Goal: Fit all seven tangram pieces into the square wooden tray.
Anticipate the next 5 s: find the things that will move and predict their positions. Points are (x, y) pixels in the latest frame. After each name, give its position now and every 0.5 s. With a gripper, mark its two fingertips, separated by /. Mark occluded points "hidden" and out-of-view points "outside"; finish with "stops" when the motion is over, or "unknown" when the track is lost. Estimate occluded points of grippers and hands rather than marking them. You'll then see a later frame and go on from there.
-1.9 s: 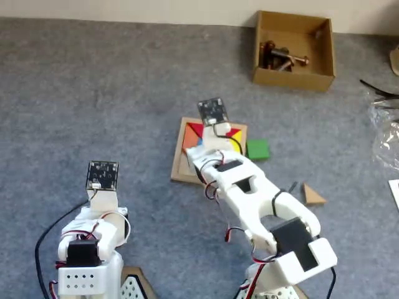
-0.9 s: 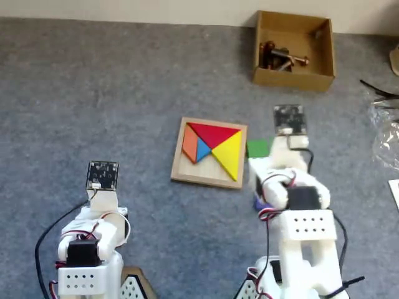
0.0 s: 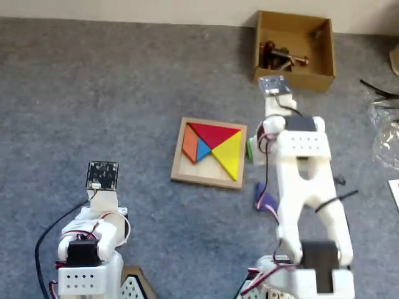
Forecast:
green square piece: (257, 149) (257, 149) (257, 149) (257, 149) (258, 150) (259, 153) (257, 154) (250, 149) (228, 161) hidden hidden
right gripper: (258, 148)/(278, 146) (251, 147)/(276, 146) (248, 148)/(273, 147) (246, 149)/(271, 148) (246, 150)/(270, 149) (249, 154)/(270, 151) (247, 155)/(268, 152) (240, 150)/(261, 147) (218, 165)/(237, 157) (203, 173)/(221, 163) (200, 172)/(218, 161)

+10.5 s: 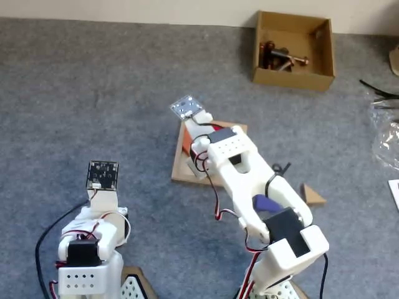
right gripper: (197, 171)/(217, 158) (197, 168)/(219, 155) (200, 162)/(220, 151) (205, 171)/(218, 164) (199, 176)/(208, 171) (198, 176)/(206, 171) (203, 170)/(211, 165) (212, 162)/(221, 159) (230, 159)/(239, 156) (244, 171)/(254, 167) (255, 192)/(266, 187)

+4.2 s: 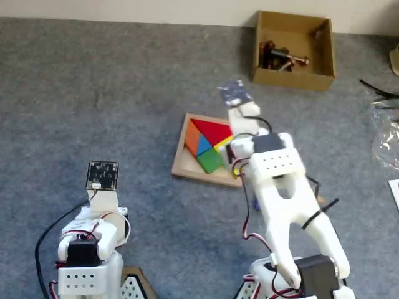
right gripper: (237, 158)/(246, 154) (248, 179)/(258, 175) (260, 201)/(271, 195) (261, 208)/(274, 199) (259, 210)/(275, 200) (256, 210)/(274, 199) stops

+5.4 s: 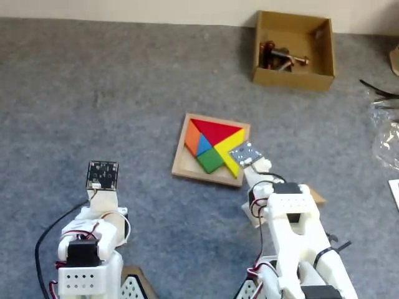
right gripper: (256, 208)/(272, 199) (254, 205)/(270, 197) (254, 192)/(270, 187) (247, 186)/(264, 182) (245, 190)/(264, 187) (245, 193)/(264, 190) (246, 196)/(265, 193) (246, 199)/(265, 196) stops

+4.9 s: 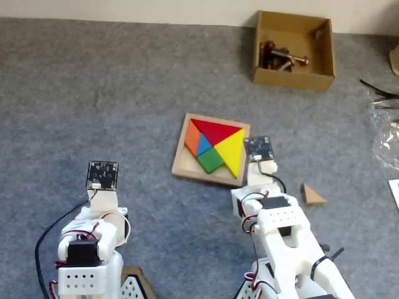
purple triangle piece: hidden hidden hidden hidden hidden hidden (201, 167) (194, 165) (190, 162) stops
right gripper: (247, 200)/(266, 197) (247, 200)/(266, 197) (247, 202)/(265, 199) (244, 201)/(260, 198) (238, 183)/(254, 179) (211, 168)/(228, 164) (191, 166)/(208, 162) (184, 165)/(200, 161) (181, 162)/(197, 158) stops

